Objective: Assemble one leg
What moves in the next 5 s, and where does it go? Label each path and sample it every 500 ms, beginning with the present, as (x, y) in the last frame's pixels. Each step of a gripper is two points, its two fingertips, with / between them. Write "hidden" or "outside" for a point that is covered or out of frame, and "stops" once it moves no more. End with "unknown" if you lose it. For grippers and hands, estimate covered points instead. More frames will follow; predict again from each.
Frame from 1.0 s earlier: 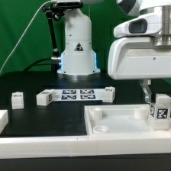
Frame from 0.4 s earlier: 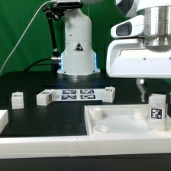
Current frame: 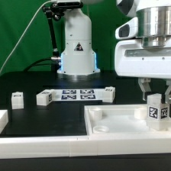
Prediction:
white table leg with tags: (158, 112) (158, 112) (158, 112) (158, 112) (157, 112) (154, 112) (155, 112) (157, 112) stops
white square tabletop: (127, 122) (126, 122) (126, 122) (126, 122) (126, 122) (123, 121) (124, 122) stops
gripper: (153, 100)/(165, 102) (154, 100)/(164, 102) (142, 99)/(169, 103) (141, 100)/outside (140, 104)/outside (146, 104)/(165, 103) (148, 103)/(164, 104) (152, 103)/(166, 104) (155, 102)/(164, 104) (148, 101)/outside (144, 102)/outside

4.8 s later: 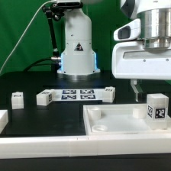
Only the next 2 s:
white table leg with tags: (157, 112) (157, 112) (157, 112) (156, 112) (149, 112)
white square tabletop: (125, 121) (125, 121) (125, 121) (125, 120) (121, 120)
gripper: (145, 101)/outside (143, 102)/outside (141, 103)/outside (150, 103)/(165, 104) (144, 103)/(160, 105)

